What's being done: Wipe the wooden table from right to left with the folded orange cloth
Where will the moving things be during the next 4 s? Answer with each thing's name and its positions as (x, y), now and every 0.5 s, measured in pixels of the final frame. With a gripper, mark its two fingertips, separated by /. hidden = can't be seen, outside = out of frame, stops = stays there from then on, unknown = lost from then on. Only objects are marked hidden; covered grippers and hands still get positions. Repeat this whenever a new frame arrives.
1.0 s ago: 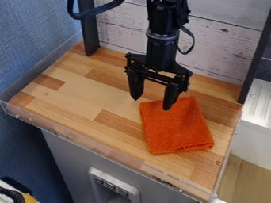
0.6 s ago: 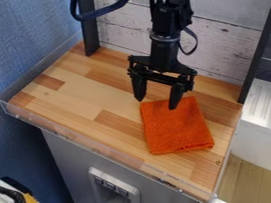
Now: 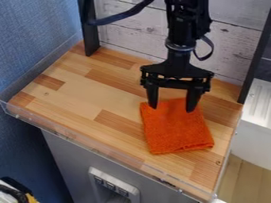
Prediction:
folded orange cloth: (175, 125) (175, 125) (175, 125) (173, 124) (166, 118) (141, 105) (107, 92) (85, 90) (77, 90)
black robot gripper: (154, 108)/(189, 112) (168, 111)/(184, 111) (171, 118)/(180, 118) (170, 123)/(176, 123) (162, 119)/(167, 119) (136, 107)/(141, 107) (102, 93)/(107, 94) (81, 92)/(85, 93) (73, 92)/(77, 93)

